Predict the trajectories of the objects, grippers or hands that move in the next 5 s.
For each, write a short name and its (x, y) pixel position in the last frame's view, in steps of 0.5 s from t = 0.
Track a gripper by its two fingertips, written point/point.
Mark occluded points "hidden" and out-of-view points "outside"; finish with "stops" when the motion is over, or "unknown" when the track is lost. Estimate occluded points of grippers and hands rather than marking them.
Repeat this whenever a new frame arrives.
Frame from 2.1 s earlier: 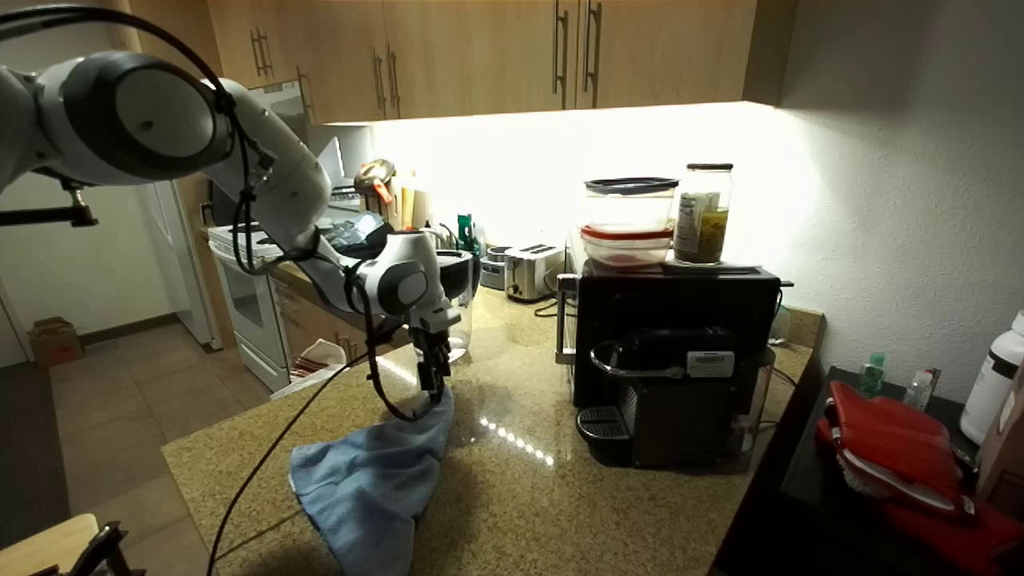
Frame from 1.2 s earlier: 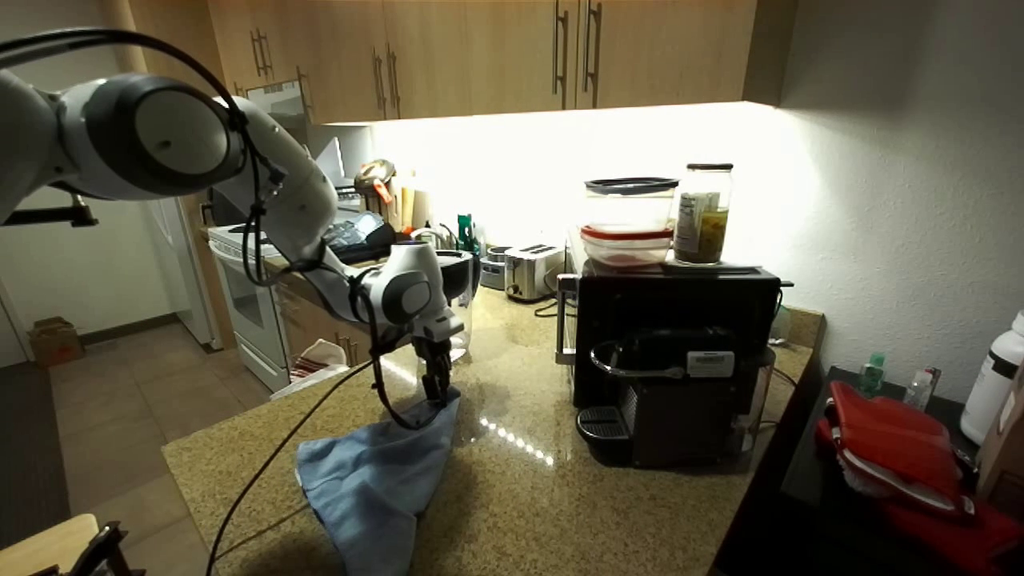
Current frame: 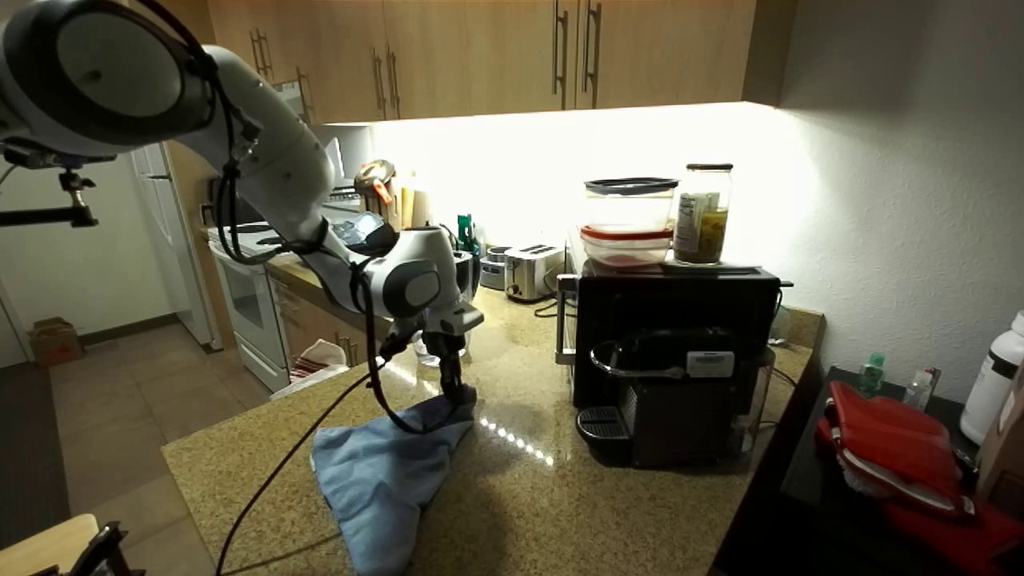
blue towel: (389, 470) (388, 472) (385, 478) (383, 483) (381, 487) (378, 490) (375, 494) stops
gripper: (458, 405)/(459, 403) (448, 405)/(448, 403) (420, 423)/(420, 421) (407, 447)/(408, 444) (403, 468)/(403, 465) (389, 484)/(389, 481) (384, 496)/(384, 493) (381, 524)/(382, 520) (378, 550)/(382, 523) (394, 530)/(396, 489) (409, 490)/(390, 458)

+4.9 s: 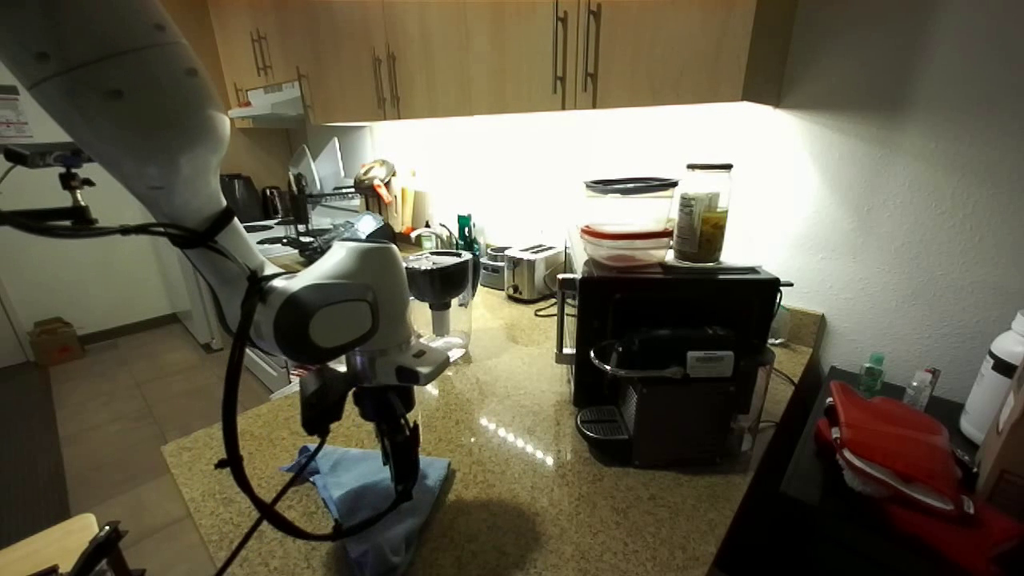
gripper: (404, 500)/(391, 466) (428, 472)/(396, 448) (444, 478)/(407, 456) (453, 484)/(416, 460) (444, 490)/(408, 464) (382, 494)/(346, 468) (335, 472)/(296, 452) (326, 455)/(271, 448) (343, 471)/(296, 456) (388, 493)/(357, 468) (390, 534)/(370, 503)

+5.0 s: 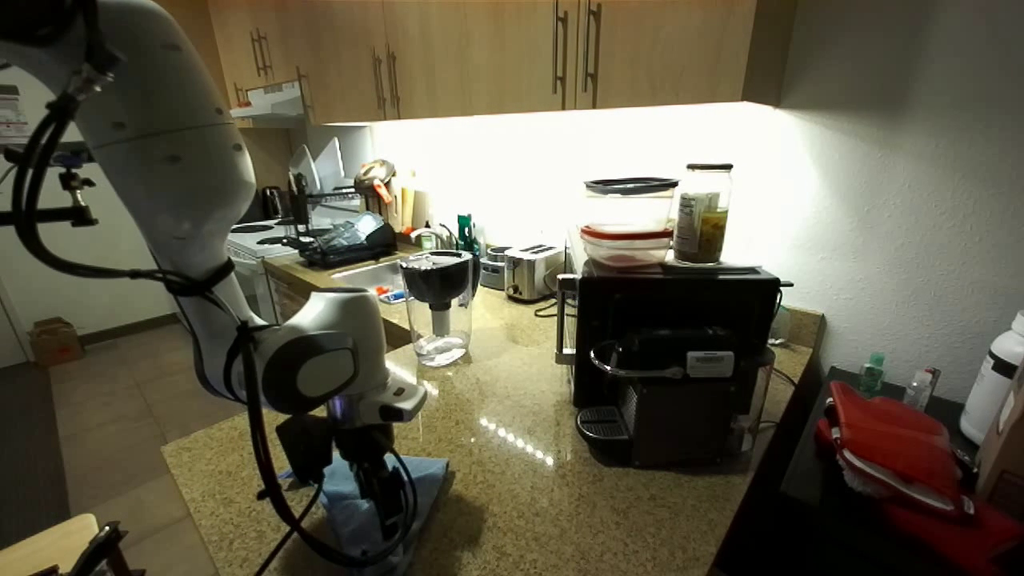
blue towel: (374, 501) (381, 494) (405, 462) (415, 450) (424, 438) stops
gripper: (390, 534)/(370, 503) (394, 523)/(376, 492) (422, 481)/(400, 456) (448, 450)/(423, 431) (442, 444)/(415, 426) (417, 425)/(390, 406) (364, 431)/(349, 408) (335, 438)/(339, 409) (316, 436)/(338, 407) (317, 436)/(345, 409) (324, 418)/(350, 391)

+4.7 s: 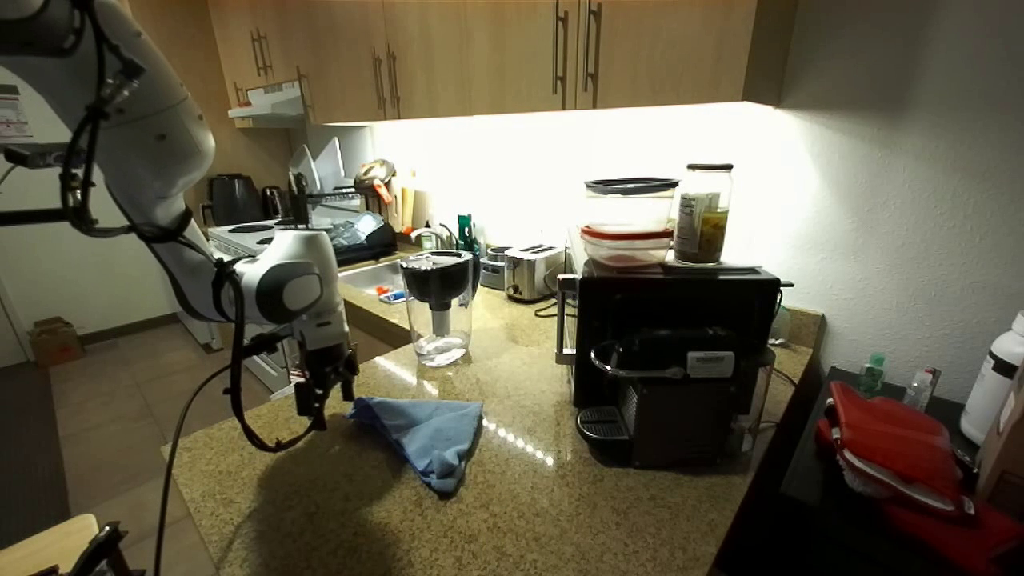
gripper: (322, 430)/(349, 403) (324, 412)/(349, 385) (324, 412)/(348, 385) (326, 419)/(349, 392) (335, 402)/(352, 373) (354, 401)/(370, 372) (351, 413)/(370, 388) (355, 415)/(375, 392) (361, 422)/(383, 399) (367, 419)/(382, 402) (371, 412)/(376, 407)

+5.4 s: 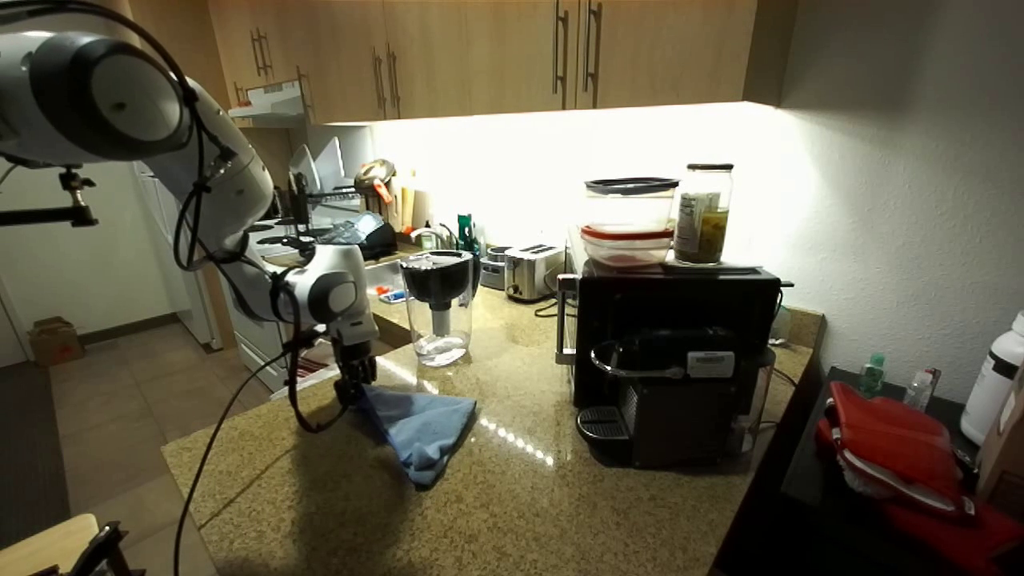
blue towel: (418, 429) (411, 425) (407, 422) (409, 422) (414, 427) (422, 432) (427, 432) (429, 432) (430, 435) (432, 438) (434, 443)
gripper: (362, 409)/(364, 406) (345, 398)/(348, 395) (351, 391)/(353, 388) (369, 388)/(371, 385) (387, 397)/(389, 394) (401, 408)/(404, 405) (401, 394)/(405, 391) (399, 383)/(402, 380) (401, 396)/(405, 393) (419, 409)/(423, 406) (428, 428)/(432, 425)

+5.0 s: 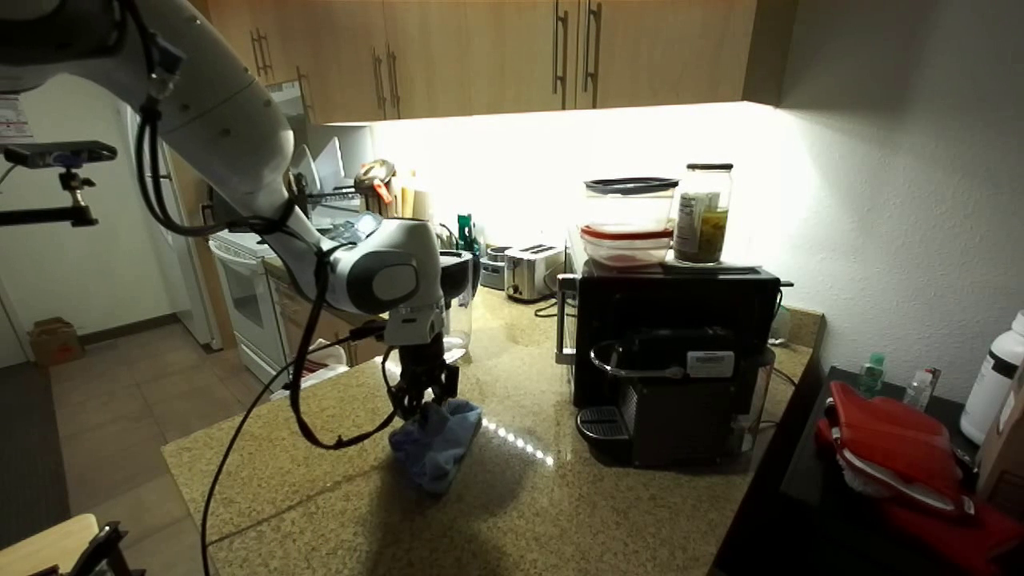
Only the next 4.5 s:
gripper: (428, 428)/(432, 425) (435, 455)/(440, 453) (433, 470)/(452, 462) (426, 465)/(467, 448) (422, 438)/(462, 416) (416, 415)/(453, 392) (406, 419)/(442, 396) (400, 432)/(433, 407) (412, 454)/(450, 431) (408, 466)/(447, 444)

